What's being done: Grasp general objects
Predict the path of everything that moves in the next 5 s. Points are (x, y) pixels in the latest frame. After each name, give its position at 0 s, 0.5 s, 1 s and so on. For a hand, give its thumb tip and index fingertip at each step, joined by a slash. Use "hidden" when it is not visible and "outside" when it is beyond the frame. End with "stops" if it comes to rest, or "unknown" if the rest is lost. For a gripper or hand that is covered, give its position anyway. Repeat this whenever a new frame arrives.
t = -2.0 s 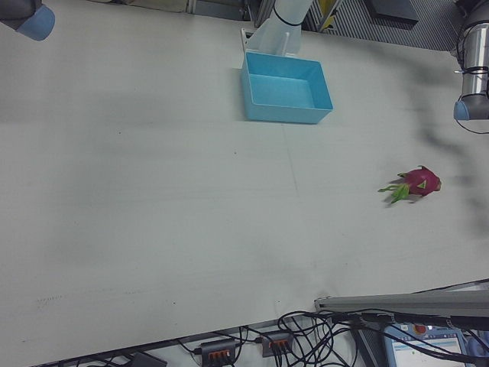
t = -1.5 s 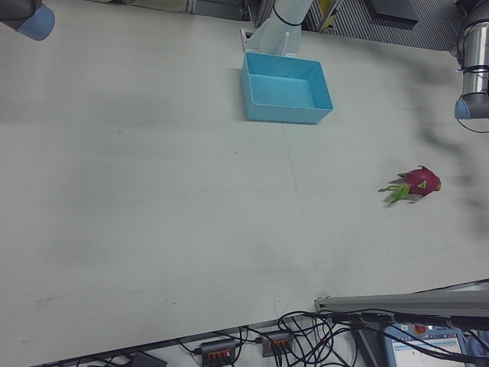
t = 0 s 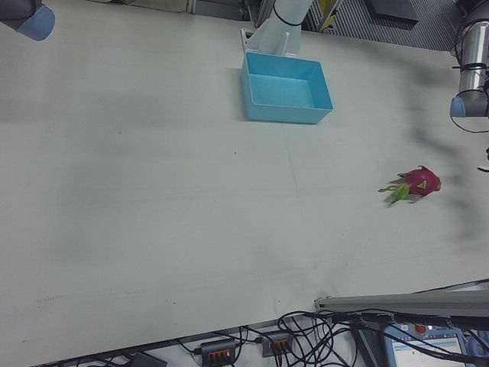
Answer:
five-fingered robot hand: (487, 151)/(478, 167) (479, 152)/(470, 170) (470, 153)/(462, 173) (459, 155)/(451, 179) (445, 159)/(437, 186) (430, 163)/(422, 193) (421, 166)/(413, 195) (418, 168)/(409, 190) (417, 169)/(409, 187) (418, 169)/(409, 185) (420, 167)/(413, 181)

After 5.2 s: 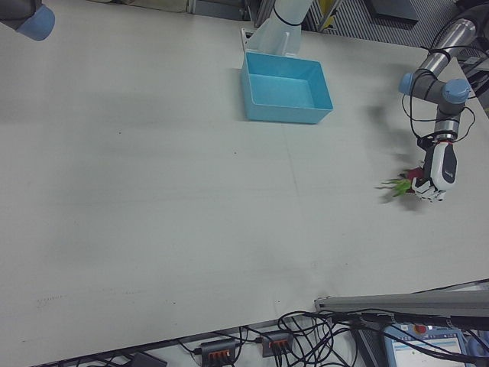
pink dragon fruit: (415, 180) (404, 164) (393, 147) (380, 125) (358, 98) (334, 70) (309, 43) (300, 57) (288, 73) (283, 77) (283, 77)
five-fingered robot hand: (420, 166)/(415, 179) (412, 152)/(409, 159) (404, 138)/(403, 139) (397, 121)/(394, 118) (375, 97)/(371, 93) (349, 71)/(345, 66) (324, 45)/(319, 39) (326, 63)/(320, 54) (338, 87)/(332, 76) (386, 131)/(389, 132) (432, 163)/(440, 174)

